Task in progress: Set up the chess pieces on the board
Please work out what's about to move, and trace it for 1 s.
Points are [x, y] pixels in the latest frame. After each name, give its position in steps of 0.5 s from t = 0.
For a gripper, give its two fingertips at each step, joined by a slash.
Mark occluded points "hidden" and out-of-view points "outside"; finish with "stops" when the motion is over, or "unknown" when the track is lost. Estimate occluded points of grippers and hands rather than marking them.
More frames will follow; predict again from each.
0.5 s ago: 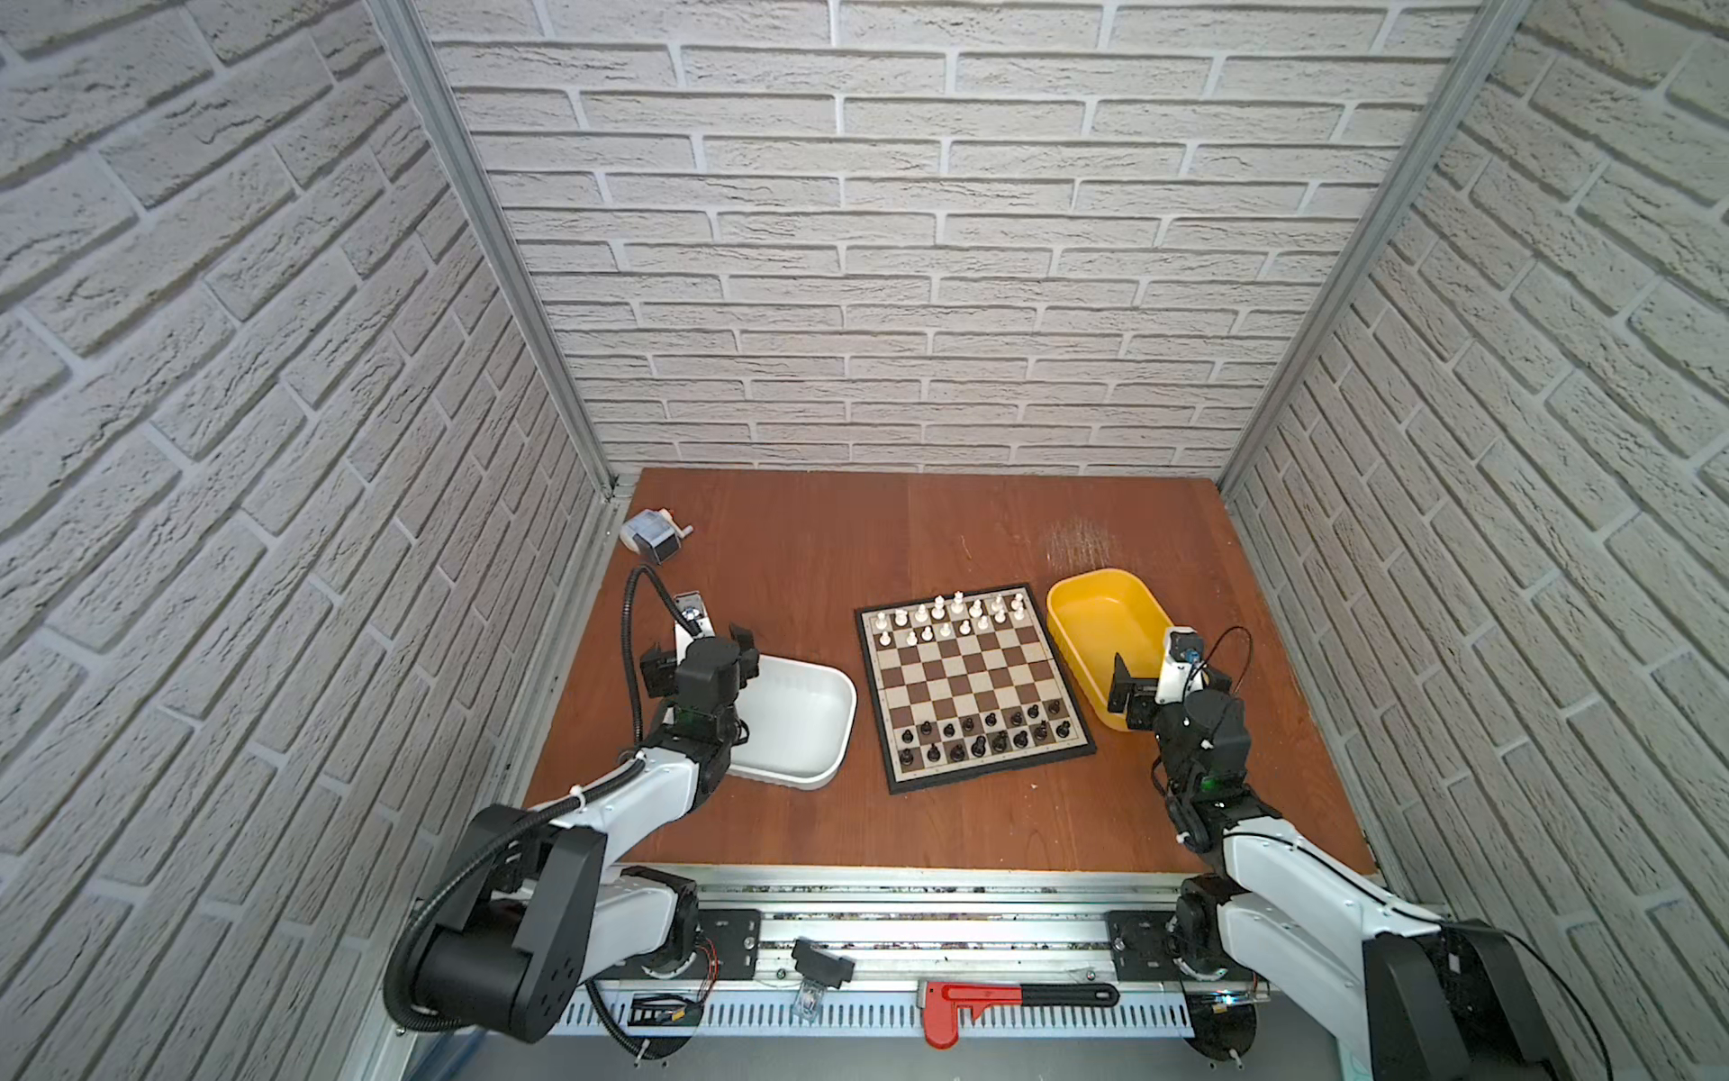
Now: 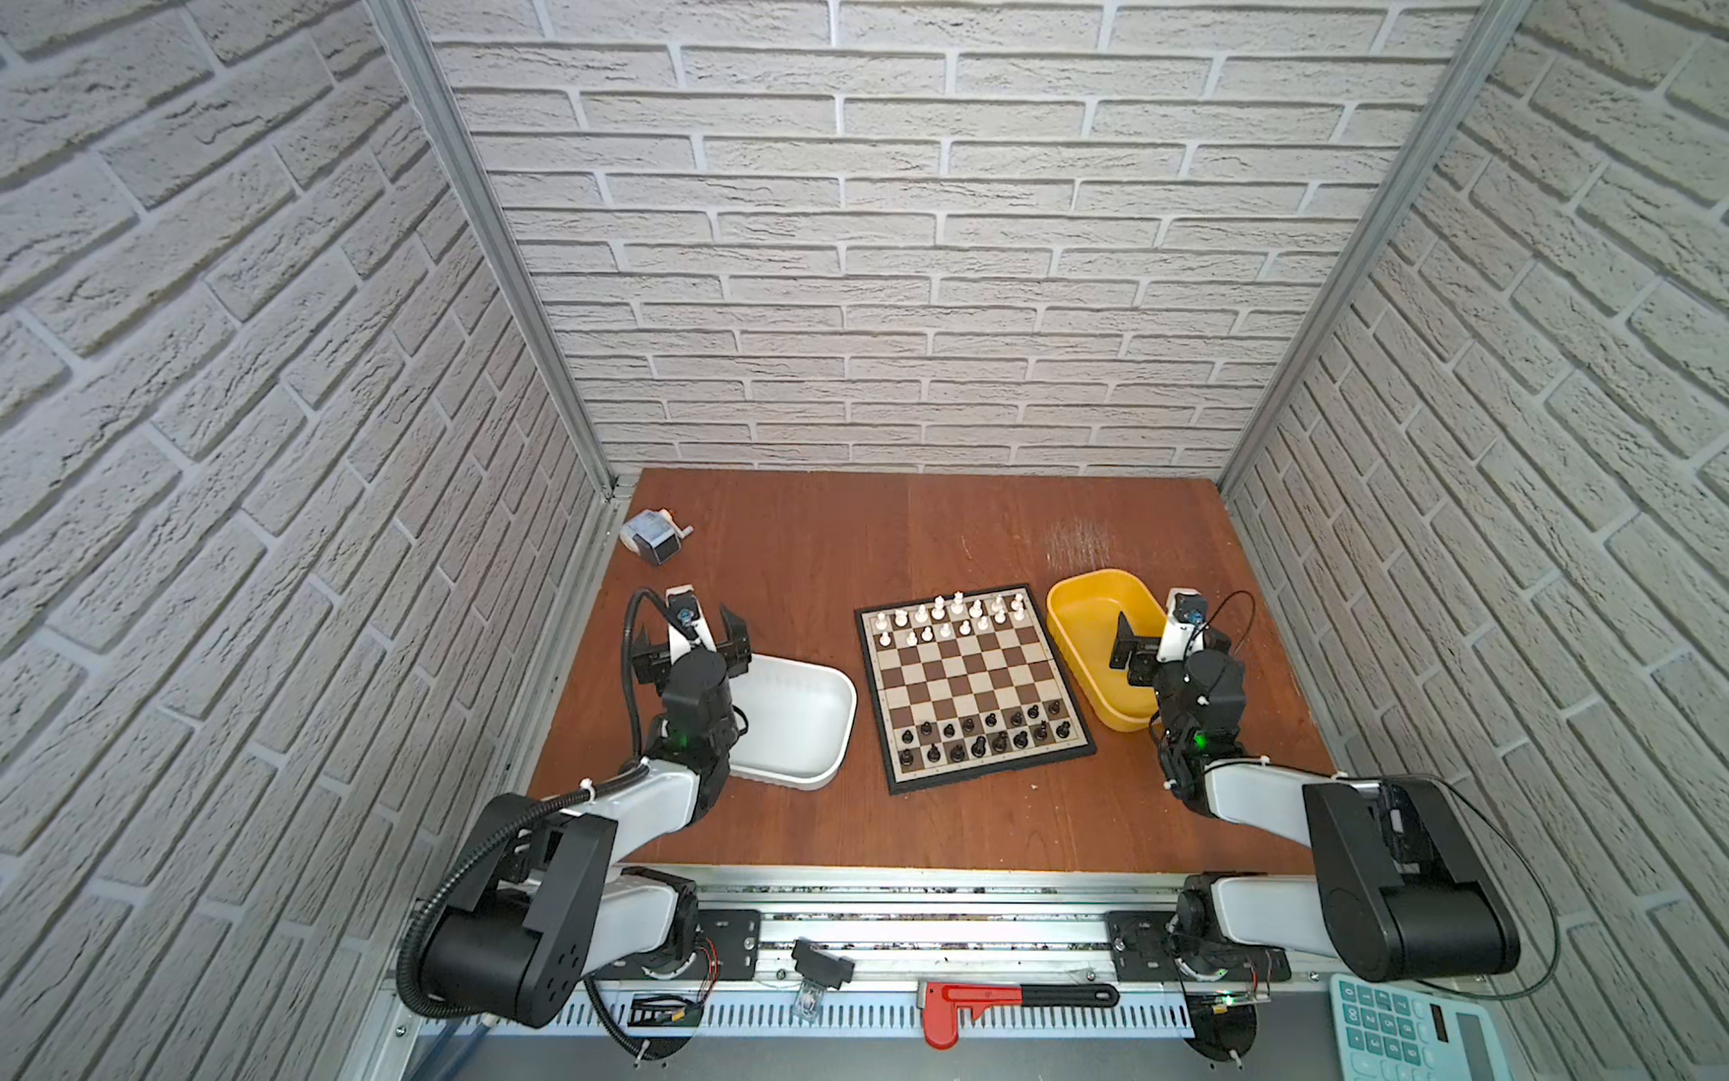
robot's right gripper: [1122, 611]/[1189, 616] [1121, 605]/[1190, 607] [1094, 638]/[1156, 633]

